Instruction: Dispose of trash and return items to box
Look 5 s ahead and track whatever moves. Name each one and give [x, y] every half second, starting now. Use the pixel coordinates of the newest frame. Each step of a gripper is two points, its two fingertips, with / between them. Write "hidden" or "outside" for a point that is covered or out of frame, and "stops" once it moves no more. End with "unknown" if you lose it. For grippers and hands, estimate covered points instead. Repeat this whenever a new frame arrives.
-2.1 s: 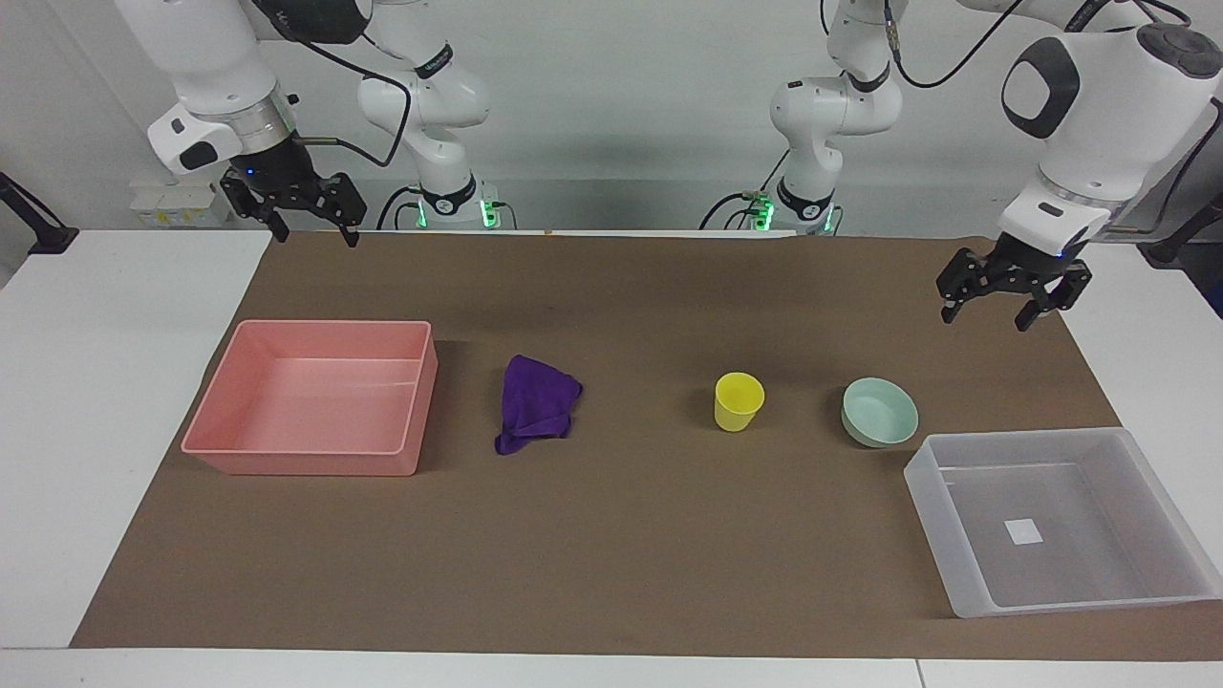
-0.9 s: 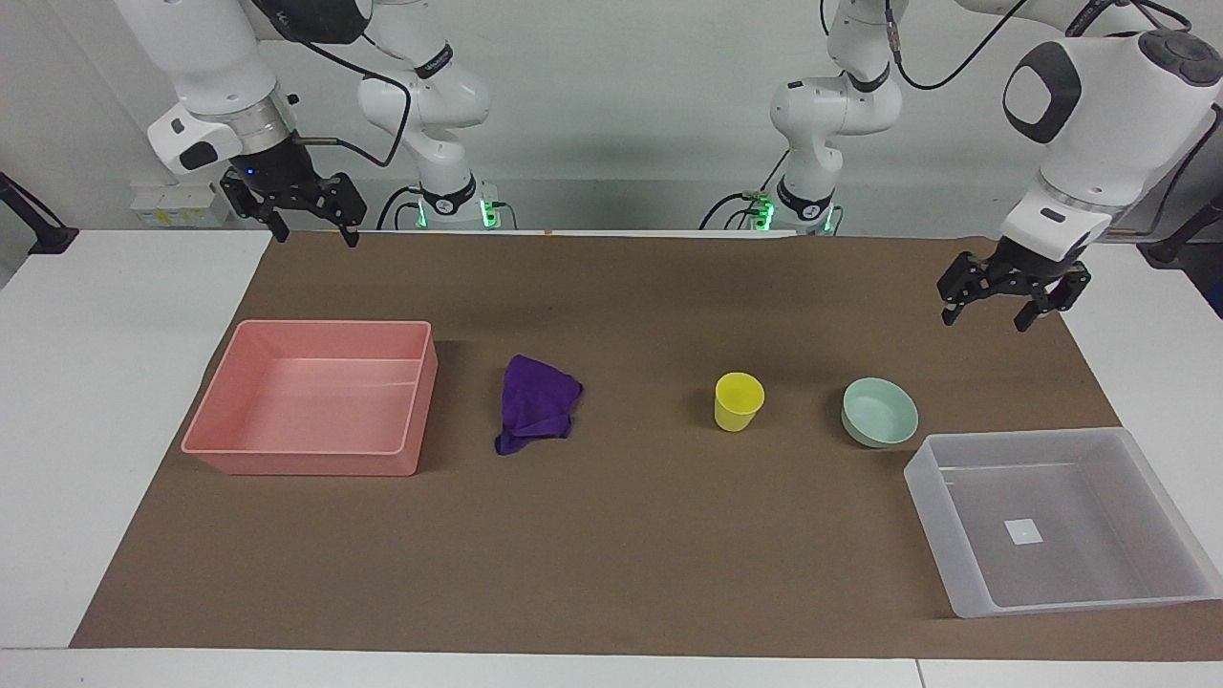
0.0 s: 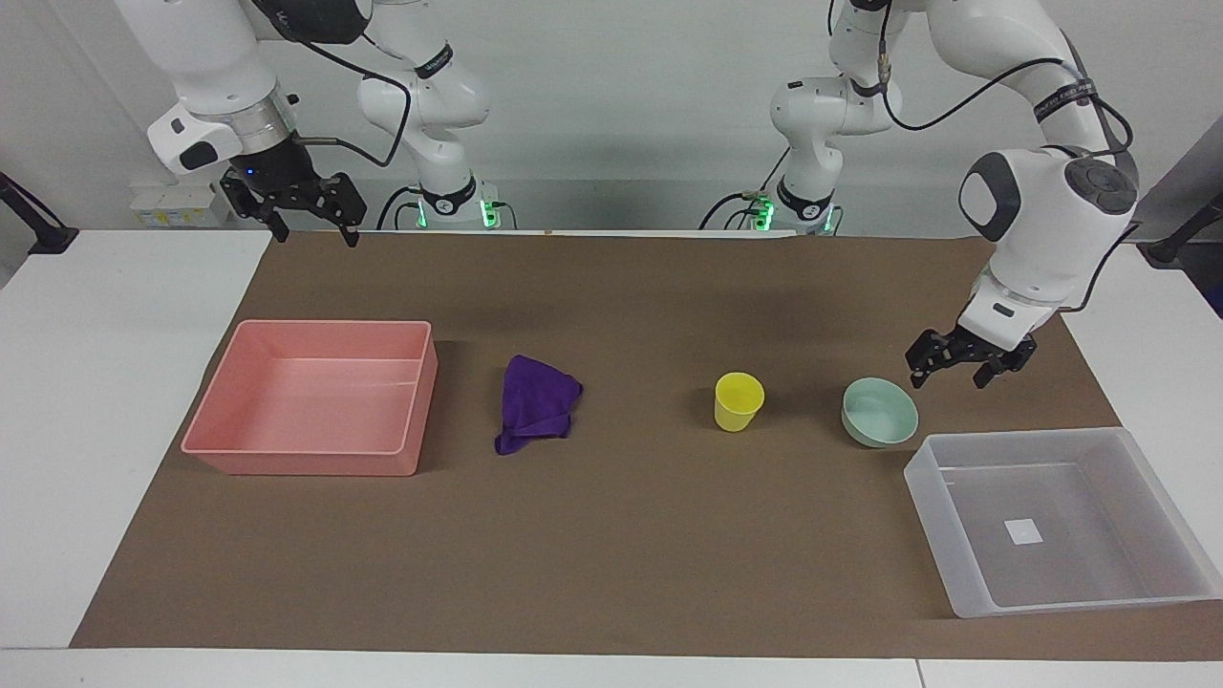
purple cloth: [537, 401] [537, 401] [537, 401] [537, 402] [538, 405] [540, 406] [520, 386] [441, 380] [321, 402] [340, 409] [354, 411]
pale green bowl: [879, 411] [879, 411] [879, 411] [874, 404] [905, 405] [973, 444] [1025, 504] [1033, 534] [1018, 537] stops
robot's left gripper: [921, 384]/[980, 383] [893, 401]/[946, 400] [880, 418]/[927, 417] [897, 413]/[900, 413] [937, 397]/[938, 397] [1018, 431]/[1019, 430] [1067, 507]/[1069, 507] [1069, 529]/[1070, 528] [1046, 530]/[1062, 527] [1027, 501]/[1094, 504] [896, 429]/[959, 439]
robot's right gripper: [286, 236]/[352, 241] [300, 251]/[368, 253] [404, 318]/[469, 312] [506, 405]/[560, 397] [507, 403]/[557, 396] [528, 400]/[543, 397] [525, 376]/[531, 375] [396, 348]/[403, 347] [292, 386]/[299, 385] [324, 402]/[331, 402] [311, 402]/[356, 402]

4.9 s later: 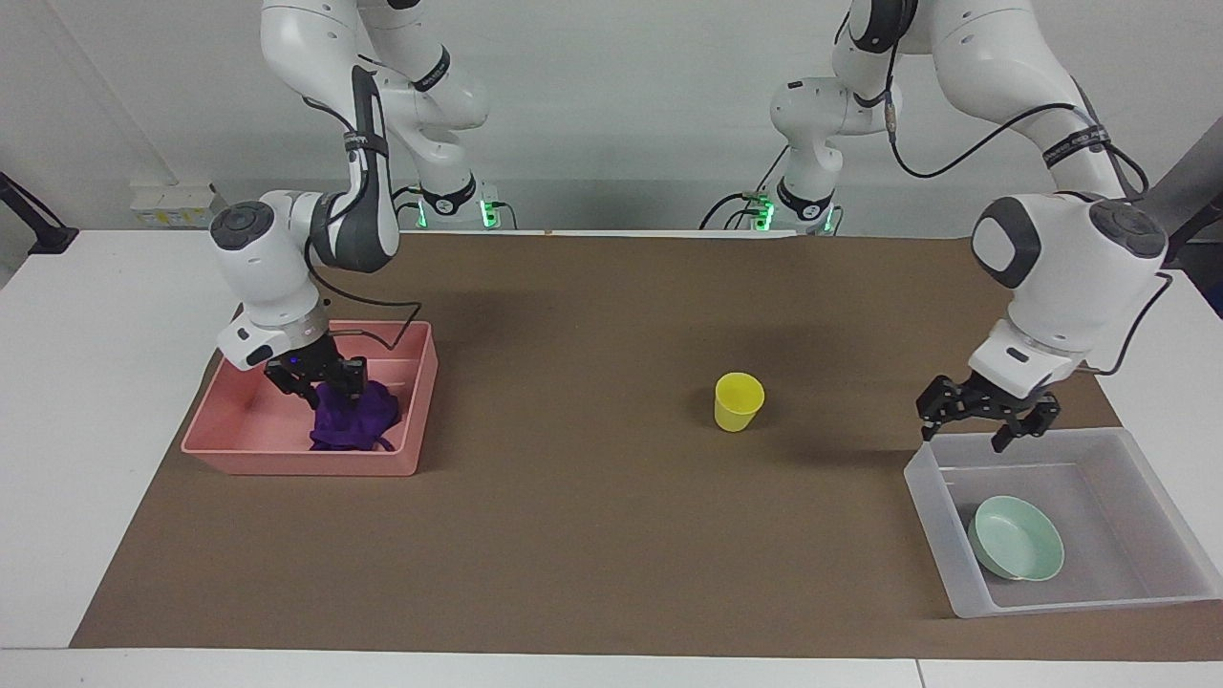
yellow cup: [738, 401] [738, 401] [738, 401] [753, 405] [800, 414] [915, 438] [1049, 470] [1047, 505] [1025, 515] [1016, 517] [1015, 518]
robot's left gripper: [932, 437]/[997, 447] [795, 417]/[854, 426] [745, 402]/[799, 413] [751, 408]/[765, 410] [794, 415]/[796, 415] [941, 441]/[942, 441] [1085, 463]/[1086, 463] [1069, 505]/[1070, 505] [1052, 518]/[1054, 517] [1031, 512]/[1063, 507] [985, 454]/[1056, 462]
robot's right gripper: [318, 405]/[352, 404] [324, 364]/[384, 367] [303, 291]/[367, 296] [262, 224]/[328, 233] [271, 229]/[336, 238] [279, 225]/[345, 231] [290, 226]/[356, 231] stops

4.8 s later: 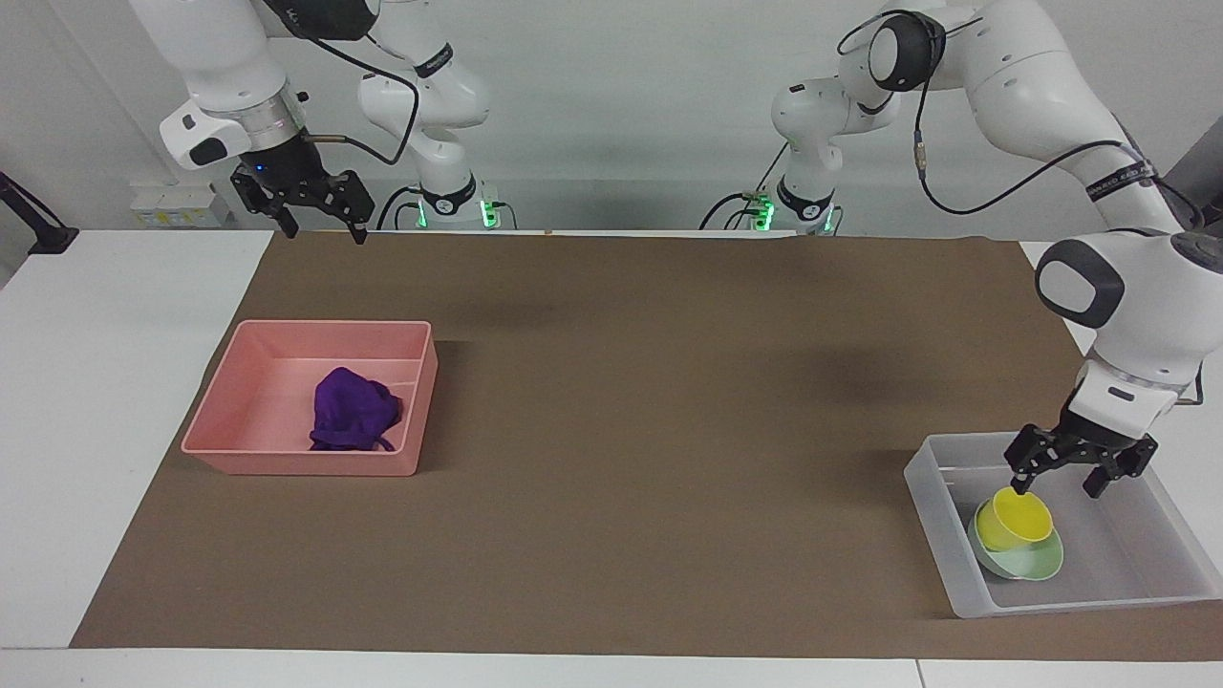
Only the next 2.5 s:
robot's left gripper: [1024, 488]/[1091, 490] [926, 385]/[996, 398] [933, 297]/[1006, 309] [950, 274]/[1023, 285] stops

